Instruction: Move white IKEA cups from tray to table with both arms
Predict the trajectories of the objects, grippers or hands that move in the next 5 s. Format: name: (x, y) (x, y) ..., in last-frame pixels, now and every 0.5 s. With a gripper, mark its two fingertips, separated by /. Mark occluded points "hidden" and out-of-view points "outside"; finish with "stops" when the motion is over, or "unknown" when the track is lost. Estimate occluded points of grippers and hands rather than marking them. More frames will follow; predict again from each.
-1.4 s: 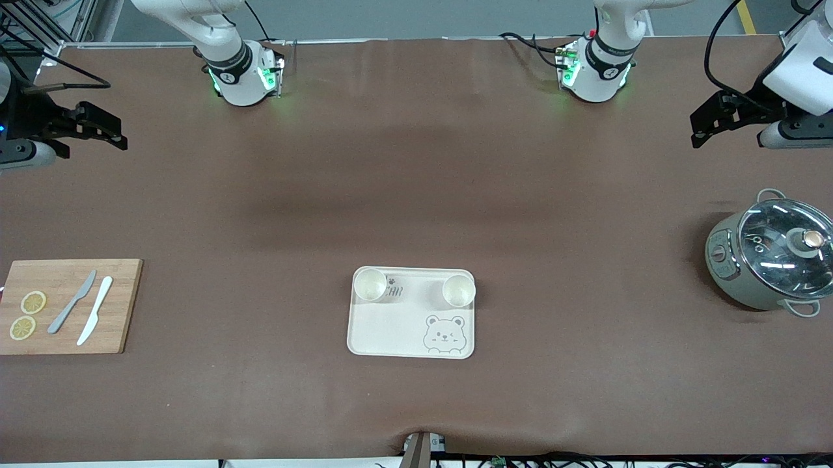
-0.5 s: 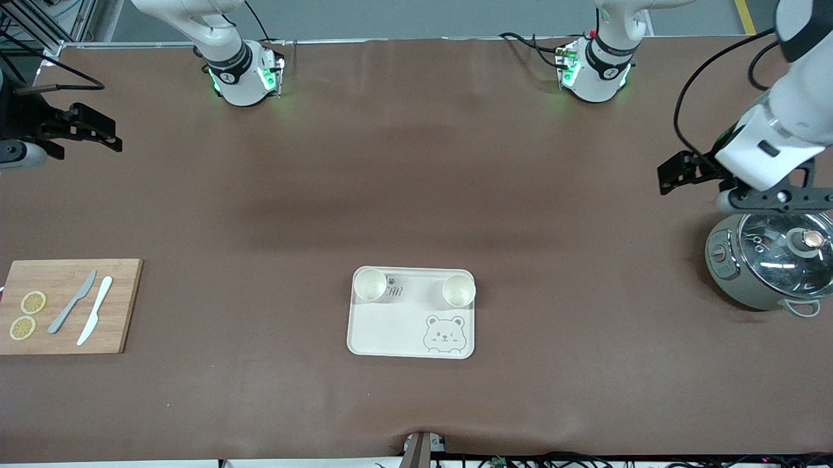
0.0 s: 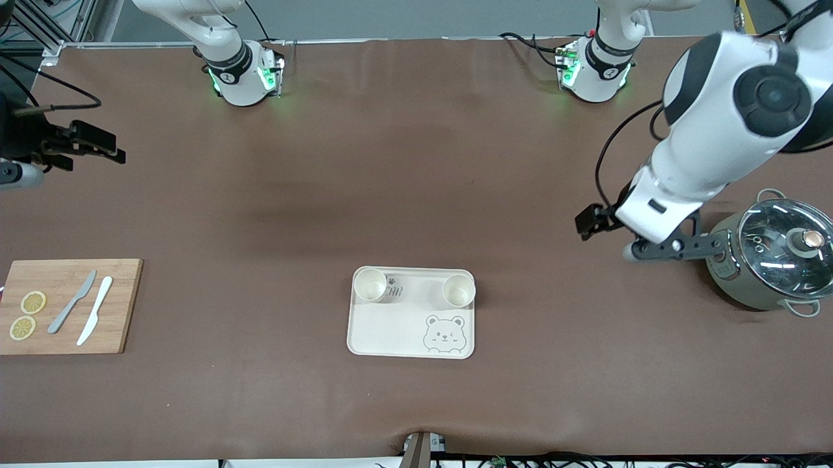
white cup: (370, 285) (370, 285) (370, 285) (370, 285) (370, 285) (370, 285) (370, 285) (370, 285) (370, 285) (371, 282) (342, 274)
white cup: (458, 290) (458, 290) (458, 290) (458, 290) (458, 290) (458, 289) (493, 312) (553, 310) (592, 299) (607, 286) (611, 280)
robot's left gripper: (586, 234)/(634, 231) (540, 275)/(582, 267) (503, 291)/(541, 280) (469, 289)/(498, 282) (465, 284)/(486, 279) (470, 285)/(472, 284) (491, 306)/(492, 305) (570, 303)/(572, 303) (610, 295)/(611, 294) (618, 275)/(619, 274) (622, 273)/(623, 272)
robot's right gripper: (75, 165)/(123, 158) (83, 187)/(127, 183) (89, 196)/(132, 193) (117, 214)/(157, 211) (160, 222)/(201, 226) (233, 229)/(268, 244) (299, 249)/(330, 267) (331, 260)/(359, 280) (352, 263)/(373, 277) (362, 272)/(363, 273) (334, 266)/(335, 266)

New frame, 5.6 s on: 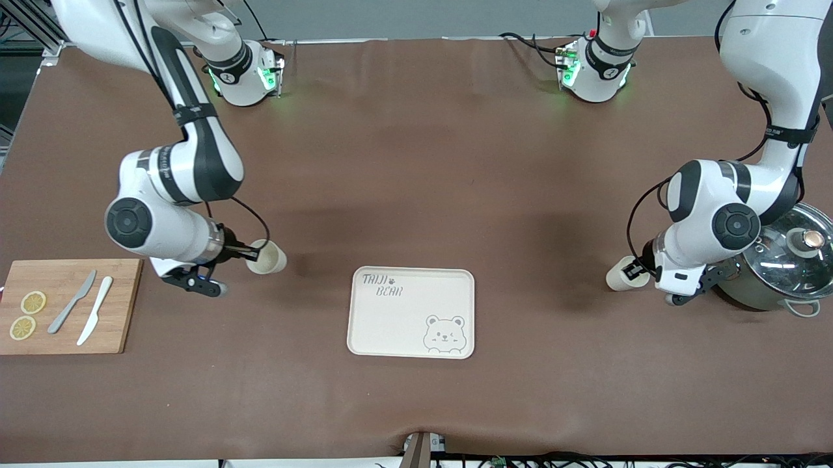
white cup: (267, 257) (220, 246) (204, 241) (197, 239) stops
robot's left gripper: (627, 271)/(640, 263) (639, 283)/(672, 265) (667, 280)/(707, 265) (694, 276)/(738, 261) (725, 259)/(776, 245) (728, 242)/(781, 229) (734, 221)/(791, 208) (719, 213)/(778, 205) (709, 202)/(768, 196) (713, 170)/(772, 166) (703, 159)/(761, 157)
robot's right gripper: (249, 252)/(250, 252) (199, 244)/(200, 245) (187, 240)/(188, 240) (178, 239)/(180, 239) (162, 235)/(186, 234) (133, 236)/(175, 230) (105, 220)/(157, 209) (75, 170)/(134, 158) (48, 153)/(106, 146) (47, 147)/(104, 141) (44, 147)/(101, 142)

